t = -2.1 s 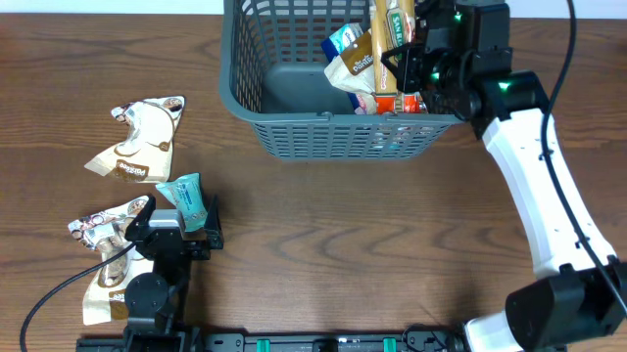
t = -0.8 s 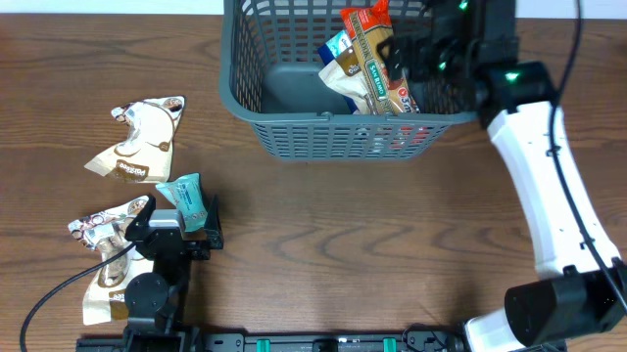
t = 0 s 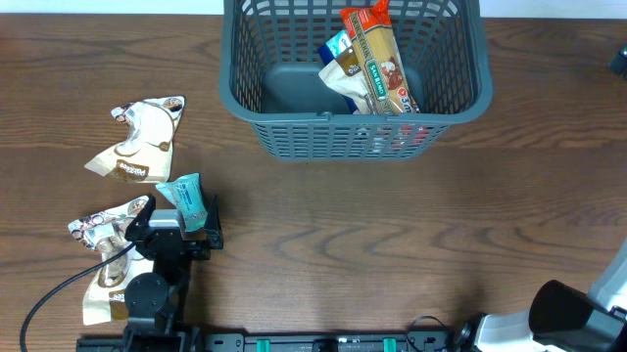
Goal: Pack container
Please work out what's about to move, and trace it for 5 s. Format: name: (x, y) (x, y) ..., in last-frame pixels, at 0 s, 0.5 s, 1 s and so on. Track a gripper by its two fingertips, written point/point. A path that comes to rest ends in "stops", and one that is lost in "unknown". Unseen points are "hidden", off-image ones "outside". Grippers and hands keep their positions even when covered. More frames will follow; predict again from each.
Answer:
robot's left gripper: (155, 198)/(210, 199) (155, 198)/(210, 199) (155, 198)/(210, 199) (155, 197)/(209, 199) (101, 180)/(171, 175) (99, 172)/(165, 169) (34, 193)/(106, 175) (59, 179)/(126, 163) (78, 121)/(141, 111) (67, 98)/(121, 84) (82, 113)/(132, 99)
robot's right gripper: outside (563, 116)/(614, 145) (559, 119)/(610, 148) stops

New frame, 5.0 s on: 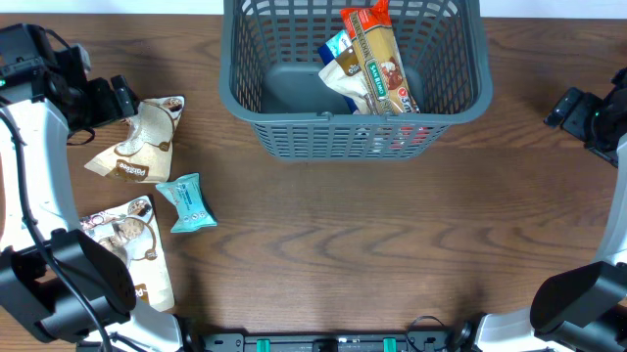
crumpled cream and brown pouch: (142, 141) (142, 141) (142, 141) (142, 141) (142, 140) (142, 140) (143, 138) (144, 133) (157, 113) (178, 84) (199, 55)
robot's left gripper: (82, 113)/(132, 99) (104, 128)/(150, 119) (125, 132)/(169, 128) (114, 127)/(161, 127) (121, 138)/(166, 137) (124, 137)/(168, 136) (129, 143)/(172, 142) (148, 139)/(150, 139) (147, 131)/(149, 131) (107, 77)/(108, 77) (171, 44)/(172, 44)

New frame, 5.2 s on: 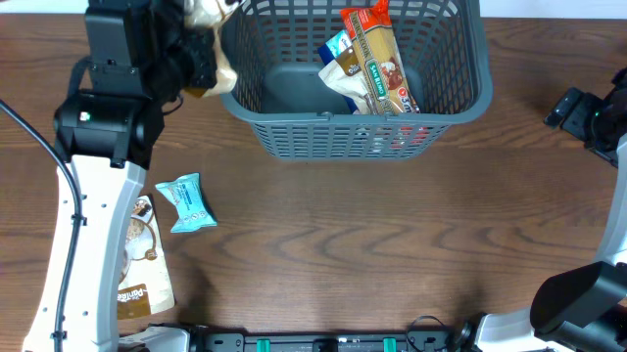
crumpled cream and brown pouch: (208, 44) (250, 32) (279, 47) (299, 81) (298, 91) stops
robot's left gripper: (202, 27)/(204, 27) (249, 3)/(251, 4) (303, 27)/(304, 27) (321, 62)/(334, 65) (294, 44)/(325, 51) (114, 25)/(182, 20) outside/(69, 120) outside/(37, 168) (94, 218)/(135, 187) (155, 200)/(199, 183) (154, 205)/(197, 188)

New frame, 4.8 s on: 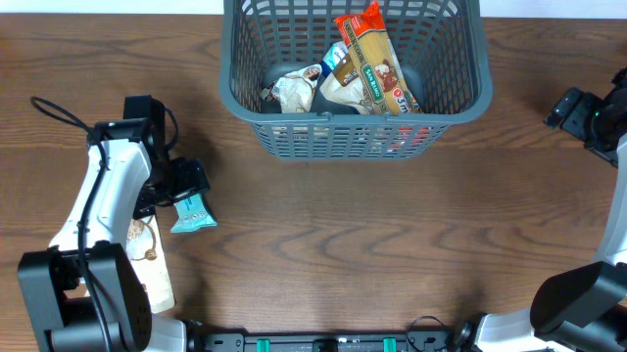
small teal packet: (188, 203) (188, 203) (188, 203) (188, 203) (188, 203) (188, 203) (185, 194) (179, 146) (203, 87) (235, 38) (292, 41)
robot's left gripper: (157, 206)/(200, 189) (156, 208)/(198, 192) (168, 202)/(211, 188) (172, 216)/(214, 201) (173, 212)/(214, 197) (180, 221)/(209, 211) (193, 216)/(196, 215) (163, 145)/(166, 144) (185, 81)/(189, 80) (237, 51)/(241, 51) (294, 66)/(298, 66)

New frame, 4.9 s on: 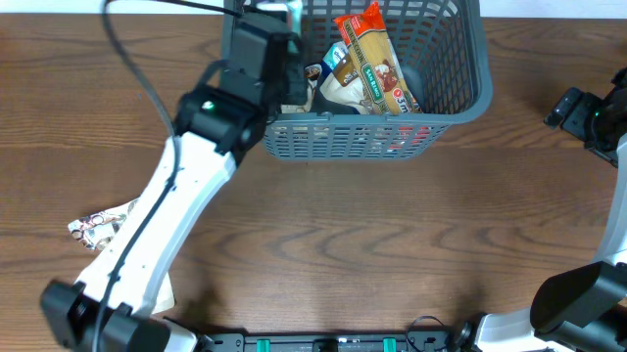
small teal packet: (290, 34) (299, 66) (305, 93) (310, 99) stops
robot's left gripper: (291, 61)/(294, 61) (297, 80)/(301, 80) (287, 74)/(314, 78) (219, 17)/(264, 18) (36, 105)/(93, 74) outside/(41, 151) (70, 240)/(108, 204) (92, 259)/(130, 229) (70, 266)/(106, 234) (71, 252)/(108, 228) (85, 268)/(120, 244)

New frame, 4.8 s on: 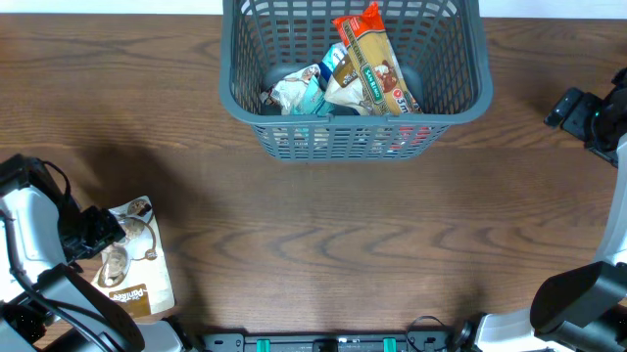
cream and brown mushroom pouch: (123, 261) (123, 261) (124, 259) (122, 257) (121, 231) (129, 153) (137, 74) (221, 51) (300, 47) (319, 54) (320, 68)
robot's left gripper: (82, 265)/(118, 241) (85, 273)/(126, 244) (89, 253)/(129, 223) (99, 259)/(136, 230) (116, 242)/(119, 239) (126, 202)/(130, 200) (121, 48)/(127, 47) outside (296, 10)/(301, 12) (313, 35)/(317, 37) (314, 61)/(319, 62)

